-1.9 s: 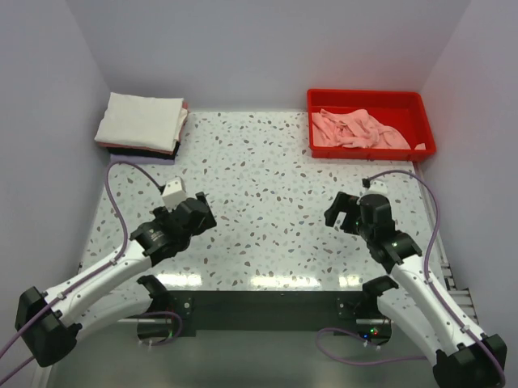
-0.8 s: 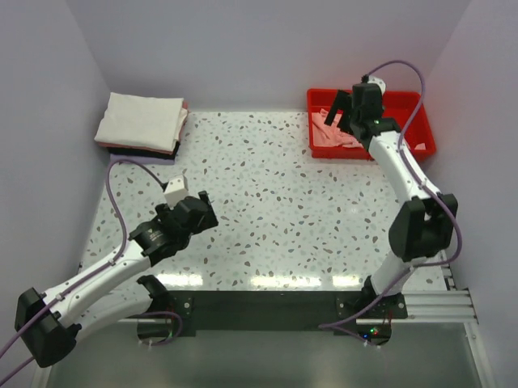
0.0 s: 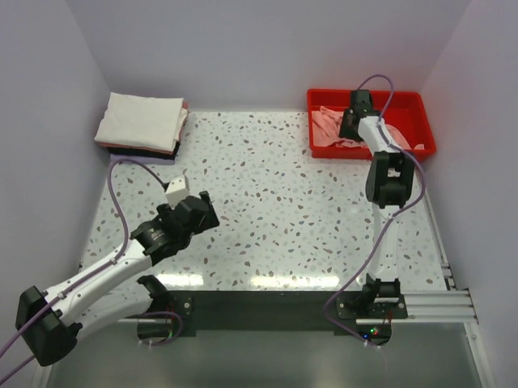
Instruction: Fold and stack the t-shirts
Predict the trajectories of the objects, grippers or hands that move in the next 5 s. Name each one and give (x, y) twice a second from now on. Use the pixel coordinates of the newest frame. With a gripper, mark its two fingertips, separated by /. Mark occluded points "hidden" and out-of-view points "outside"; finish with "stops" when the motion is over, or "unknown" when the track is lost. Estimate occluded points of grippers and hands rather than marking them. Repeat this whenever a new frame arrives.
pink t-shirt: (359, 130) (355, 129) (324, 114) (275, 133) (265, 172) (275, 205) (283, 217) (283, 217) (283, 217) (282, 218) (273, 220)
robot's left gripper: (185, 221)/(213, 213) (185, 220)/(213, 212) (184, 220)/(212, 211) (180, 222)/(207, 211) (177, 224)/(204, 213) (185, 225)/(212, 215) (198, 209)/(224, 201) (222, 196)/(232, 193) (229, 189)/(232, 188) (228, 190)/(228, 190) (210, 201)/(210, 201)
robot's right gripper: (344, 138)/(354, 139) (348, 119)/(350, 120) (325, 83)/(328, 83) (276, 95)/(279, 94) (263, 119)/(266, 117) (316, 198)/(321, 200) (322, 190)/(347, 195) (322, 195)/(348, 197) (297, 212)/(322, 210) (278, 221)/(305, 215) (264, 213)/(287, 207)

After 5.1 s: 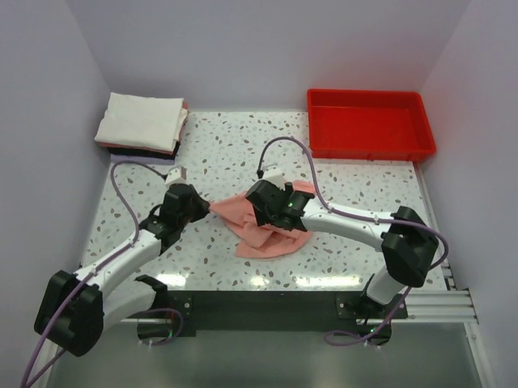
pink t-shirt: (270, 221) (266, 222) (257, 223) (261, 199) (254, 166) (232, 184) (248, 226) (262, 253) (263, 255) (262, 252) (264, 241)
robot's left gripper: (207, 203)/(207, 203) (203, 206)/(203, 206) (192, 198)/(192, 198) (177, 154)/(177, 154) (90, 113)/(90, 113) outside (90, 98)/(90, 98) (145, 181)/(169, 165) (183, 165)/(208, 156) (201, 193)/(226, 188) (200, 208)/(225, 202)
robot's right gripper: (263, 214)/(285, 209) (267, 212)/(270, 211) (296, 197)/(296, 197) (344, 150)/(345, 150) (392, 120)/(392, 120) (441, 130)/(441, 129) (363, 107)/(363, 107) (297, 162)/(324, 156) (307, 206)/(334, 206) (297, 236)/(323, 236) (273, 196)/(298, 193)

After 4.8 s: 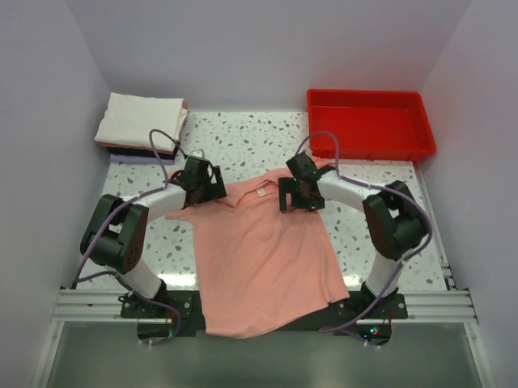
pink t-shirt: (260, 247) (272, 228) (269, 206) stops
robot's left gripper: (199, 201)/(224, 195) (216, 230)/(240, 225) (248, 240)/(272, 238) (234, 241)/(260, 241) (211, 285)/(233, 285) (218, 289)/(232, 290) (228, 287)/(229, 287) (226, 277)/(226, 277) (221, 269)/(221, 269) (217, 267)/(217, 267) (215, 266)/(215, 266)
robot's right gripper: (284, 210)/(309, 209) (242, 171)/(265, 165) (219, 167)/(239, 158) (250, 133)/(276, 127) (300, 183)/(329, 184) (307, 194)/(336, 195) (312, 197)/(341, 200) (329, 227)/(358, 234) (343, 246)/(362, 259) (345, 250)/(358, 259) (346, 249)/(349, 252)

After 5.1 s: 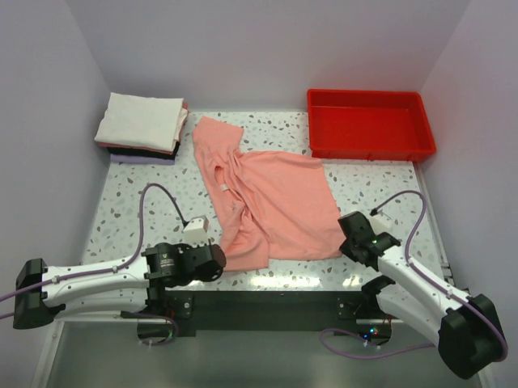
pink t-shirt: (269, 203) (265, 193) (275, 164) (269, 160) (261, 203) (264, 243) (264, 238) (264, 234) (264, 235) (265, 239) (263, 246)
robot's left gripper: (214, 266)/(214, 266) (215, 235)/(215, 235) (203, 145)/(203, 145) (74, 71)/(74, 71) (26, 63)/(26, 63) (174, 118)/(174, 118) (196, 150)/(196, 150) (197, 150)/(197, 150) (190, 164)/(190, 164) (182, 185)/(182, 185) (182, 206)/(182, 206)
robot's right gripper: (347, 250)/(347, 250) (345, 214)/(346, 214) (361, 138)/(361, 138) (446, 80)/(446, 80) outside (385, 131)/(386, 131) (352, 161)/(352, 161) (350, 157)/(350, 157) (356, 156)/(356, 156) (362, 162)/(362, 163) (366, 174)/(367, 174)

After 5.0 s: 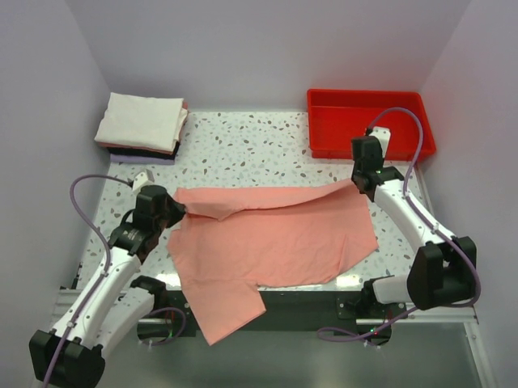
robot's left gripper: (183, 207)/(183, 207) (188, 210)/(188, 210) (198, 217)/(198, 217) (195, 219)/(195, 219) (198, 197)/(198, 197) (198, 199)/(198, 199) (197, 201)/(197, 201) (196, 201)/(196, 201) (195, 204)/(195, 204) (190, 223)/(190, 223) (190, 243)/(190, 243)
robot's right gripper: (367, 174)/(367, 174) (367, 178)/(368, 178) (367, 180)/(368, 180) (350, 182)/(378, 186) (257, 207)/(280, 195) (214, 230)/(226, 218) (219, 226)/(226, 218) (224, 218)/(224, 218) (221, 214)/(221, 214) (231, 228)/(231, 228) (233, 230)/(233, 229)

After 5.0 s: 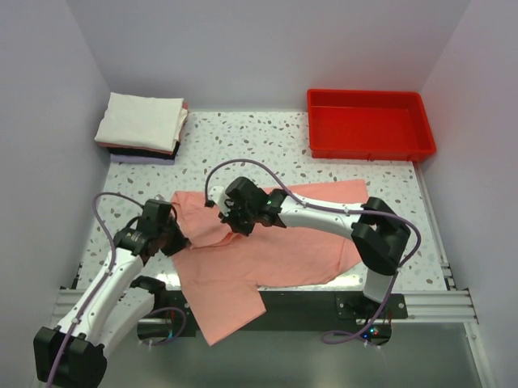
pink t-shirt: (263, 247) (261, 249) (261, 249) (261, 249) (260, 247) (258, 246) (257, 246) (257, 246) (257, 244) (260, 232) (262, 224)
robot's left gripper: (189, 244)/(189, 244) (188, 249)/(189, 248) (176, 251)/(201, 236) (189, 221)/(212, 208) (191, 220)/(213, 208) (190, 218)/(212, 205) (188, 217)/(210, 205) (187, 218)/(209, 205) (185, 218)/(208, 205) (191, 201)/(213, 189) (196, 182)/(218, 171)
robot's right gripper: (234, 230)/(234, 230) (242, 243)/(243, 238) (241, 245)/(253, 220) (235, 245)/(258, 235) (234, 244)/(246, 241) (241, 242)/(242, 241) (245, 240)/(245, 240) (243, 245)/(257, 241) (283, 199)/(310, 199) (313, 195)/(338, 198) (316, 179)/(341, 182)

